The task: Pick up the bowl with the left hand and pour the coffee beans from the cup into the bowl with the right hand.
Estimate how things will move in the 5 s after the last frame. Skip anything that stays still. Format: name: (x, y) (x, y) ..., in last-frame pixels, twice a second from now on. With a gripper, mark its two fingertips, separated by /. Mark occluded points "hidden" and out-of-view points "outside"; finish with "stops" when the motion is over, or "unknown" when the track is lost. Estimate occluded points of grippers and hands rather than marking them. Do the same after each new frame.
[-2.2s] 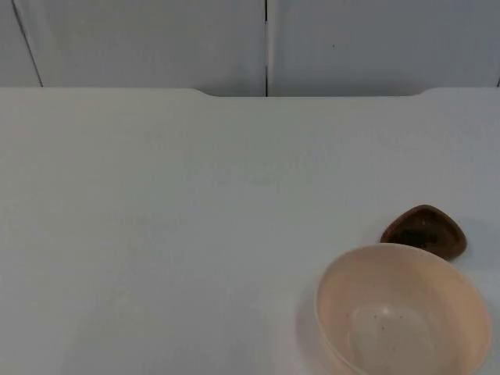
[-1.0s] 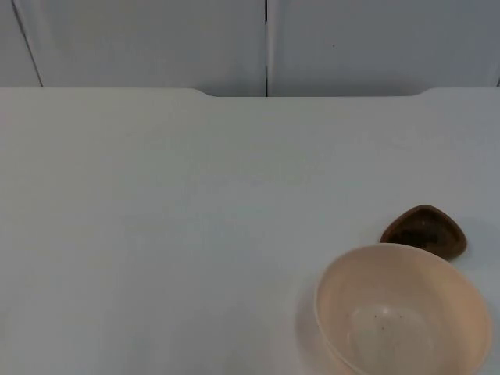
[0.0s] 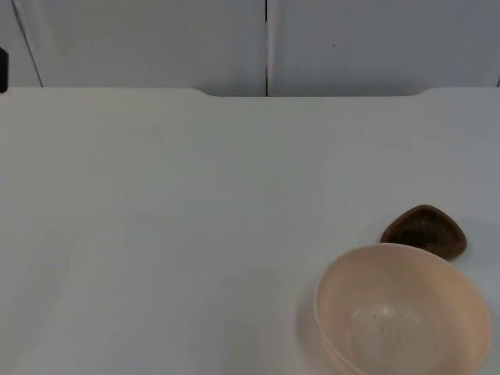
pink bowl: (402, 318) (402, 318) (402, 318) (402, 318) (402, 318) (402, 318) (402, 318) (402, 318) (400, 318) (389, 322) (348, 294)
robot's left gripper: outside outside/(51, 110) (101, 194)/(182, 186) (158, 260)/(239, 262) (179, 292)/(260, 293) (231, 291)/(312, 290) (264, 286)/(345, 284) (255, 320)/(333, 321) (271, 324)/(348, 323) (299, 323)/(320, 322) (308, 316)/(309, 316)

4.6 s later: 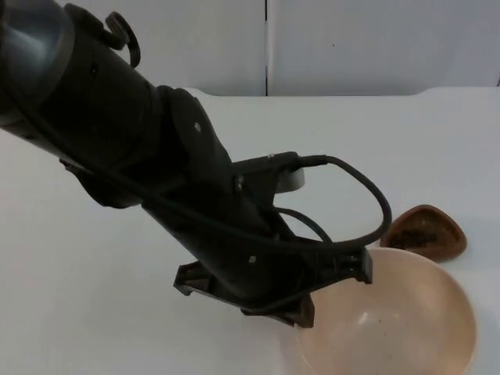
pink bowl: (385, 325) (339, 286) (261, 250) (180, 227) (175, 225) (173, 211) (173, 206) stops
robot's left gripper: (308, 323)/(312, 322) (302, 312)/(303, 312) (196, 227)/(197, 227) (111, 216)/(112, 216) (107, 212)/(109, 212) (105, 207)/(107, 207) (103, 205)/(105, 205) (105, 203)/(106, 203) stops

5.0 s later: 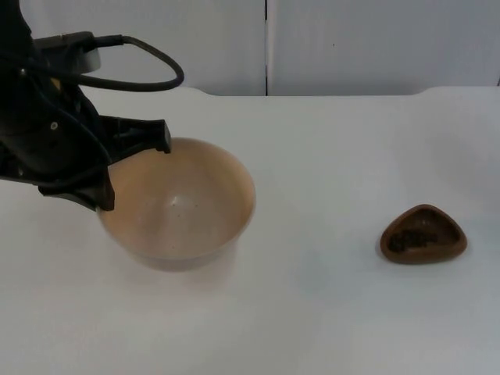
brown triangular wooden cup: (423, 236) (423, 236) (423, 236) (423, 236) (423, 236) (425, 235) (431, 231) (435, 215) (440, 180) (444, 145) (436, 54)
coffee beans: (412, 240) (412, 240) (412, 240) (412, 240) (412, 240) (413, 238) (418, 234) (421, 218) (424, 184) (427, 151) (416, 59)
robot's right gripper: outside (472, 86)/outside (443, 158)/(498, 133) (430, 184)/(485, 161) (457, 210)/outside (442, 222)/(498, 203) (448, 231)/(483, 220) (459, 225)/(469, 222) (459, 208)/(467, 206) (471, 128)/(480, 126) (463, 42)/(473, 40)

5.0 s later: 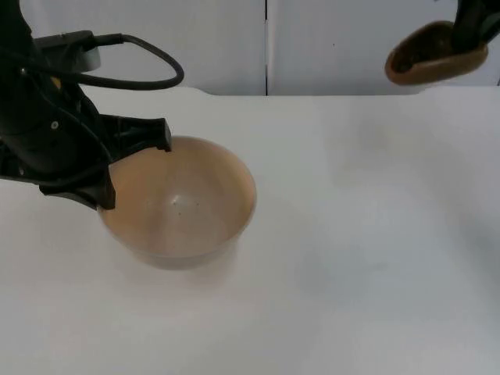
brown triangular wooden cup: (436, 54) (379, 58) (292, 51) (239, 46) (226, 29) (226, 14) (225, 8) (222, 3) (216, 0) stops
coffee beans: (416, 59) (359, 66) (273, 62) (220, 60) (210, 46) (212, 34) (213, 30) (211, 27) (188, 155) (180, 238) (180, 241)
robot's right gripper: (463, 42)/(473, 40) (409, 38)/(418, 35) (317, 4)/(327, 1) (252, 20)/(261, 14) outside outside outside outside outside outside outside

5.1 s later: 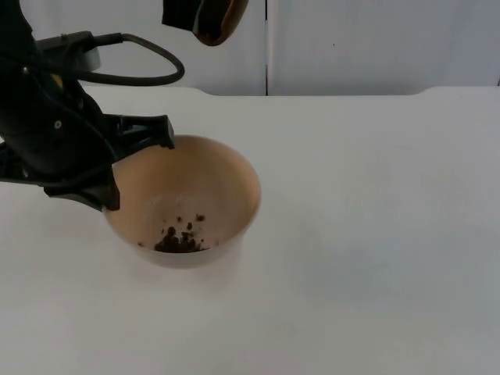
pink bowl: (181, 202) (181, 202) (181, 202) (181, 202) (181, 202) (181, 200) (179, 195) (174, 223) (173, 240) (174, 243) (174, 245)
brown triangular wooden cup: (218, 0) (216, 12) (241, 15) (243, 32) (285, 59) (340, 99) (361, 145) (363, 188) (362, 195) stops
coffee beans: (179, 242) (179, 243) (179, 243) (180, 243) (180, 244) (180, 242) (179, 238) (170, 263) (173, 281) (176, 283) (177, 282)
robot's left gripper: (112, 202)/(113, 202) (112, 202)/(113, 202) (112, 203)/(113, 203) (112, 203)/(113, 203) (112, 203)/(113, 203) (112, 203)/(113, 203) (112, 194)/(113, 194) (107, 203)/(108, 203) (111, 242)/(112, 241) (78, 246)/(143, 243) (64, 200)/(147, 193)
robot's right gripper: outside outside outside (263, 2)/outside (309, 4)/(318, 2) (372, 94)/(381, 92) (397, 138)/(405, 137) (389, 187)/(397, 187) (388, 190)/(396, 190) (376, 191)/(404, 190) (371, 132)/(420, 131)

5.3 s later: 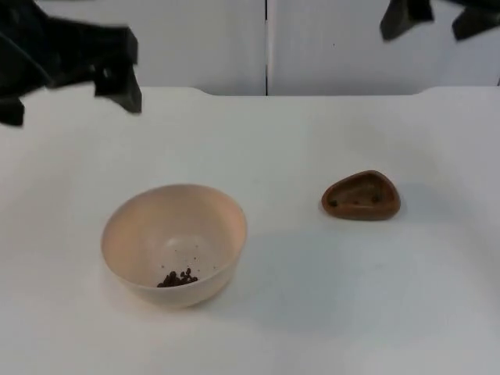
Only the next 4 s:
robot's left gripper: (32, 110)/(124, 98) outside outside outside outside outside outside outside outside
robot's right gripper: (400, 17)/(455, 19) outside outside outside outside outside outside outside outside

